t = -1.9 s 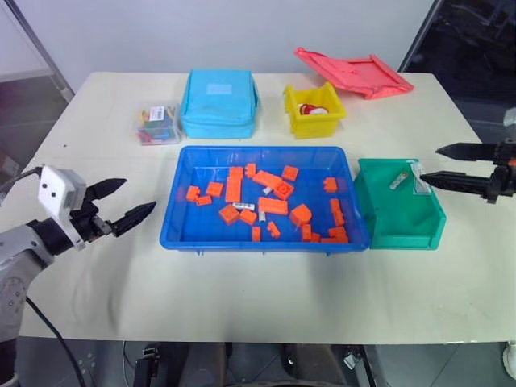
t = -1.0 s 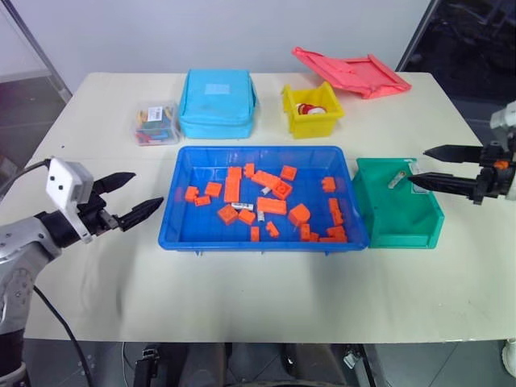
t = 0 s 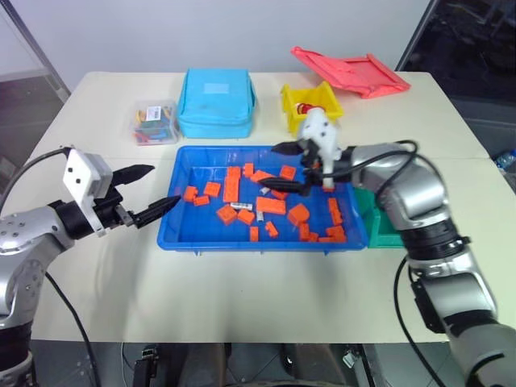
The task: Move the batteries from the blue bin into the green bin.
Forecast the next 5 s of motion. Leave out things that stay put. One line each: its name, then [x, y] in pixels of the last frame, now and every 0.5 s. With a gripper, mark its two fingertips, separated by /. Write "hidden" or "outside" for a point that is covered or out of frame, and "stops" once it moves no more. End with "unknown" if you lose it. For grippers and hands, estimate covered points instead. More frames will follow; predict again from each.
white battery: [243, 206] [243, 206] [242, 206] [244, 197] [258, 156] [355, 156] [389, 190] hidden hidden hidden hidden
left gripper: [155, 167]/[181, 196] [159, 170]/[187, 198] [156, 167]/[186, 195] [158, 164]/[188, 192] [176, 159]/[203, 189] [203, 167]/[220, 202] [208, 169]/[221, 205] [205, 172]/[219, 208] [198, 172]/[214, 207] [192, 173]/[211, 209] [189, 170]/[210, 205]
right gripper: [271, 148]/[258, 181] [247, 177]/[234, 205] [243, 188]/[232, 211] [242, 192]/[235, 202] [256, 152]/[253, 160] [354, 153]/[349, 161] [398, 177]/[386, 189] [344, 177]/[333, 201] [274, 188]/[270, 223] [271, 192]/[268, 222] [272, 192]/[274, 214]

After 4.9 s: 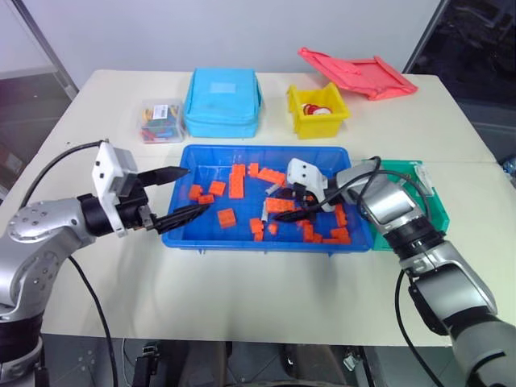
white battery: [266, 211] [261, 210] [260, 210] [259, 210] [259, 210] [258, 210] [257, 211] [257, 212] [257, 213] [257, 208] [324, 156]
long orange brick: [280, 206] [281, 192] [297, 191] hidden hidden hidden hidden hidden hidden hidden [314, 192]
right gripper: [270, 194]/[273, 218] [281, 183]/[276, 199] [279, 169]/[271, 193] [274, 166]/[264, 196] [263, 186]/[254, 216] [255, 194]/[247, 226] [255, 196]/[248, 227] [257, 196]/[250, 226] [260, 197]/[252, 225] [259, 196]/[254, 218] [329, 147]/[317, 172]

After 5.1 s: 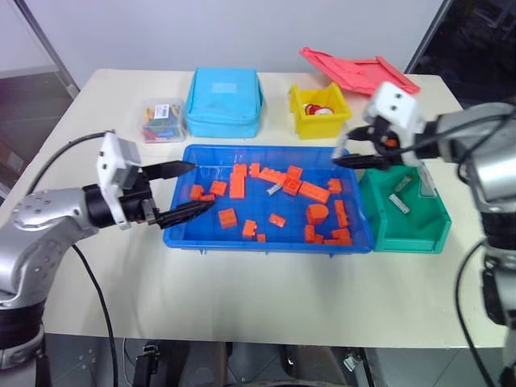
white battery: [341, 143] [402, 190] hidden hidden hidden hidden hidden hidden hidden hidden hidden
long orange brick: [273, 177] [271, 177] [271, 177] [269, 177] [267, 177] [265, 174] [265, 159] [272, 189] [270, 207] [267, 210] [263, 216]
left gripper: [196, 165]/[215, 202] [204, 172]/[218, 206] [200, 172]/[216, 206] [195, 174]/[213, 208] [191, 176]/[212, 210] [189, 174]/[211, 206] [188, 175]/[211, 206] [188, 172]/[210, 206] [189, 172]/[210, 206] [187, 175]/[210, 207] [188, 177]/[211, 209]
right gripper: [346, 135]/[332, 160] [410, 178]/[394, 203] [335, 158]/[317, 183] [281, 150]/[261, 171] [271, 161]/[251, 179] [270, 166]/[257, 179] [269, 151]/[258, 164] [272, 180]/[264, 197] [276, 163]/[261, 188] [275, 171]/[264, 196] [270, 180]/[261, 205]

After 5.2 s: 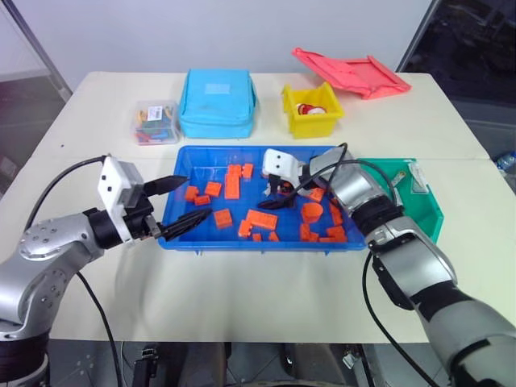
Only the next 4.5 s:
white battery: [269, 189] hidden hidden [261, 175] [257, 177] [254, 177] [251, 178] [287, 150] [376, 143] [385, 201]
long orange brick: [309, 191] [314, 202] stops
square orange brick: [286, 187] [288, 235] [283, 232] stops
left gripper: [189, 178]/[212, 210] [187, 177]/[211, 209] [187, 175]/[213, 207] [190, 173]/[215, 204] [194, 173]/[218, 203] [187, 172]/[211, 203] [181, 170]/[206, 202] [190, 158]/[213, 190] [228, 147]/[242, 182] [244, 152]/[252, 189]
right gripper: [267, 181]/[257, 206] [267, 182]/[264, 190] [270, 174]/[267, 182] [271, 150]/[267, 160] [270, 149]/[255, 176] [265, 164]/[254, 180] [259, 173]/[252, 183] [295, 150]/[289, 158] [387, 143]/[377, 151] [410, 173]/[387, 188]

